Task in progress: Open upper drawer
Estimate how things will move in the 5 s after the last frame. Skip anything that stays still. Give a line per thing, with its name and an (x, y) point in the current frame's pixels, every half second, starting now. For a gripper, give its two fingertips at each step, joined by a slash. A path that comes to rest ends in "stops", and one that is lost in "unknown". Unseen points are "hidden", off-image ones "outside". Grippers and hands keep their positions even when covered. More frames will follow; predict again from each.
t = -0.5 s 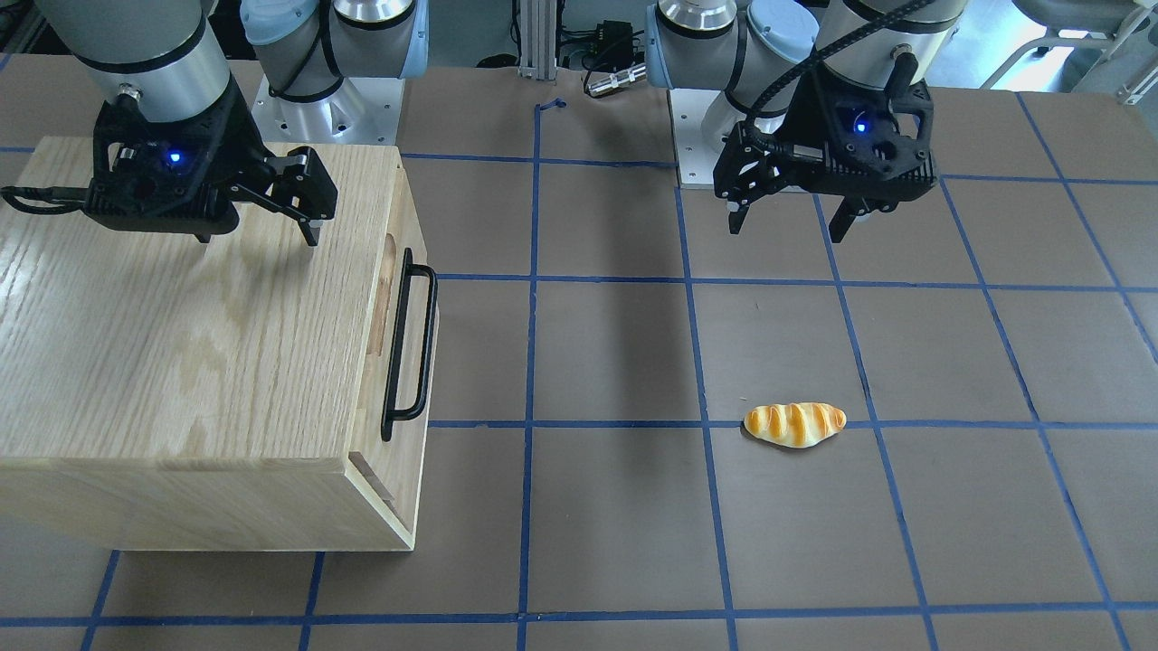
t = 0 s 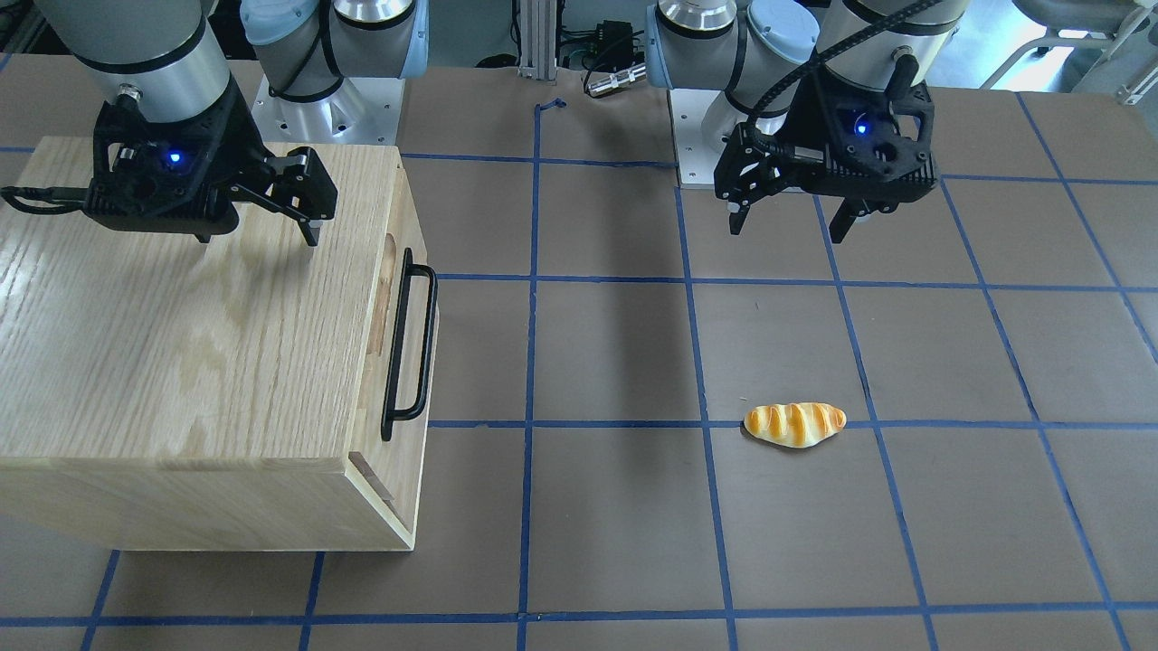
robot's left gripper: (829, 237)/(737, 231) (830, 237)/(738, 229) (825, 244)/(734, 237) (826, 245)/(735, 239) (803, 283)/(714, 279) (659, 343)/(576, 338) (542, 357)/(460, 350) (499, 344)/(419, 336) (494, 345)/(415, 337) (494, 349)/(415, 341) (517, 357)/(438, 346)

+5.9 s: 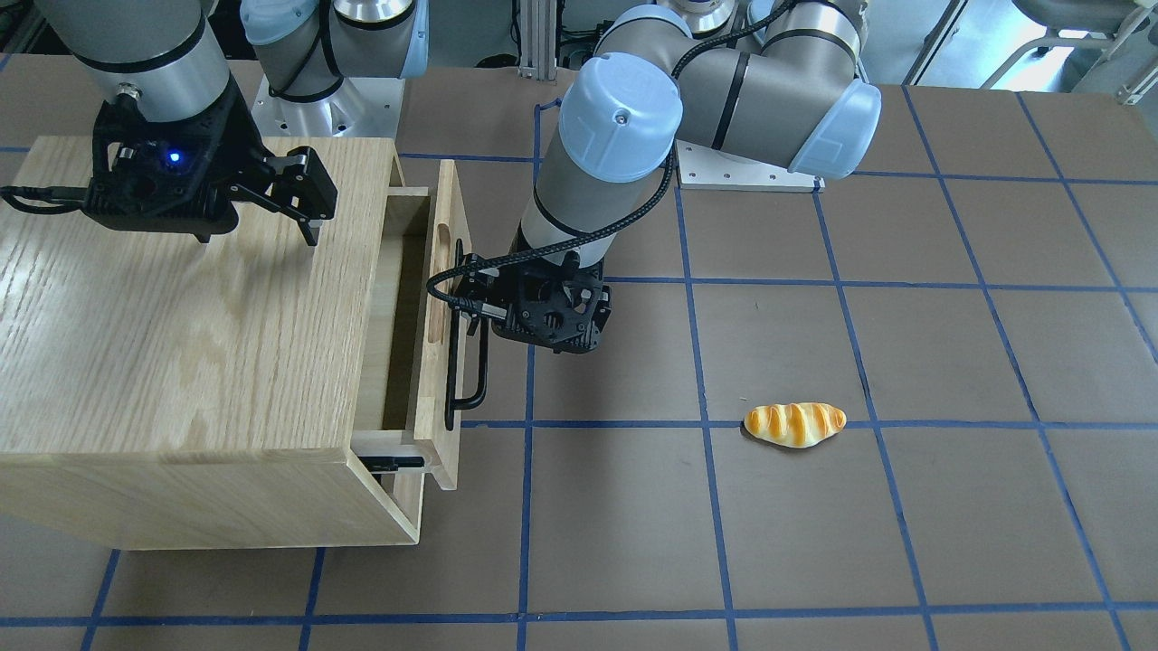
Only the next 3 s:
wooden upper drawer with black handle: (315, 335) (337, 335) (358, 335) (381, 335) (404, 335) stops
robot's left gripper: (552, 348)/(473, 332) (571, 348)/(492, 333) (597, 355)/(518, 339) (647, 355)/(570, 340) (674, 356)/(597, 342) (696, 346)/(617, 333) (824, 294)/(737, 285)

